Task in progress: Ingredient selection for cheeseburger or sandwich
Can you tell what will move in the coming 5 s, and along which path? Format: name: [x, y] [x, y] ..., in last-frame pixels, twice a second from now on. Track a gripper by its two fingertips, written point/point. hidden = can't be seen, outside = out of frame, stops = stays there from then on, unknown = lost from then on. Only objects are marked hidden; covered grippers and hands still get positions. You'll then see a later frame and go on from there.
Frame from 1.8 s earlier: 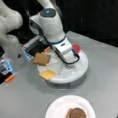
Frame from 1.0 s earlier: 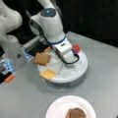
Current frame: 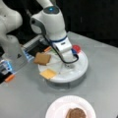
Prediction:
gripper: [67, 65]/[61, 57] [67, 58]/[61, 50] [64, 55]/[62, 46] [57, 49]/[63, 40] [49, 53]/[59, 42] [44, 53]/[56, 41] [41, 59]/[52, 45] [37, 64]/[46, 49] [37, 70]/[44, 55] [38, 77]/[43, 63] [37, 78]/[40, 64]

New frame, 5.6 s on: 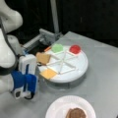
yellow cheese slice: [48, 74] [48, 74] [48, 74] [48, 74] [49, 74] [49, 73] [49, 73] [47, 73] [45, 72] [46, 72] [52, 73]
gripper: [39, 79]/[41, 65] [43, 79]/[45, 65] [44, 78]/[46, 64] [45, 78]/[47, 64] [45, 76]/[46, 67] [46, 72]/[46, 71] [45, 72]/[45, 72] [42, 73]/[43, 72] [41, 73]/[41, 72] [42, 72]/[42, 71] [47, 73]/[48, 72]

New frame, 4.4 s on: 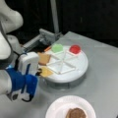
yellow cheese slice: [45, 72] [51, 71] [56, 83] [61, 93] [66, 103] [72, 110] [75, 113] [76, 114] [77, 115] [76, 116] [76, 116]
gripper: [41, 72]/[41, 72] [47, 71]/[47, 71] [53, 82]/[53, 81] [59, 92]/[59, 91] [64, 103]/[65, 103] [70, 109]/[70, 108] [72, 111]/[73, 111] [74, 112]/[75, 111] [74, 113]/[74, 112] [74, 114]/[74, 113] [74, 114]/[74, 114]

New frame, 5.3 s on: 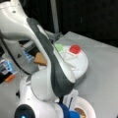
yellow cheese slice: [76, 116] [77, 116] [78, 116] [78, 115] [78, 114] stops
gripper: [74, 115]/[74, 114] [74, 116]/[74, 116] [74, 116]/[75, 116] outside/[75, 113] outside/[76, 108] outside/[73, 105] [61, 111]/[69, 92] [55, 90]/[65, 75] [53, 69]/[66, 58] [52, 61]/[64, 51] [56, 56]/[67, 46]

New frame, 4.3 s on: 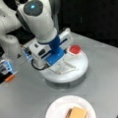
gripper: [52, 63]/[64, 53] [55, 57]/[66, 48] [57, 57]/[68, 47] [59, 59]/[68, 49] [58, 60]/[67, 50] [57, 62]/[66, 52] [58, 63]/[67, 54] [59, 64]/[68, 55] stops

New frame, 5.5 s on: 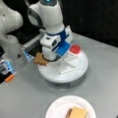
brown bread slice: [42, 59] [42, 59] [42, 59] [42, 59] [42, 59] [42, 59] [42, 59] [42, 59] [42, 59] [41, 60] [41, 61]
red tomato slice: [75, 49] [75, 49] [75, 49] [75, 49] [75, 49] [75, 49] [75, 49] [75, 49] [74, 49] [73, 49] [72, 48]
gripper: [57, 60]/[66, 51] [56, 60]/[66, 51] [56, 60]/[65, 52] [57, 62]/[66, 54] [58, 64]/[67, 55] [58, 65]/[68, 56] [57, 66]/[67, 57] [57, 65]/[66, 56] [57, 65]/[66, 57] [58, 65]/[65, 57] [60, 65]/[65, 56]

